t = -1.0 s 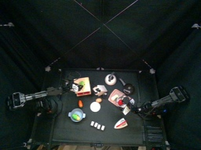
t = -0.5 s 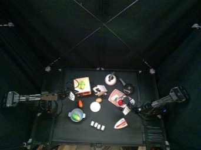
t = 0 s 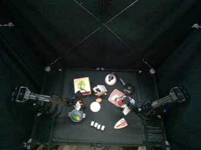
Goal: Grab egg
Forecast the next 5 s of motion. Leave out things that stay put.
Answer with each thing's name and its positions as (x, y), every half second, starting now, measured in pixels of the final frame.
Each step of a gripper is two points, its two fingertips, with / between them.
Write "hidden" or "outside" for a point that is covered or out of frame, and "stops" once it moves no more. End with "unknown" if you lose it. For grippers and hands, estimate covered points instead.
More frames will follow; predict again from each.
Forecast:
left gripper: (85, 107)/(85, 105) (91, 109)/(90, 107) (92, 109)/(91, 107) (93, 109)/(92, 107) (94, 108)/(92, 105) (94, 107)/(92, 103) (95, 106)/(91, 100) (98, 105)/(94, 98) (100, 105)/(96, 98) stops

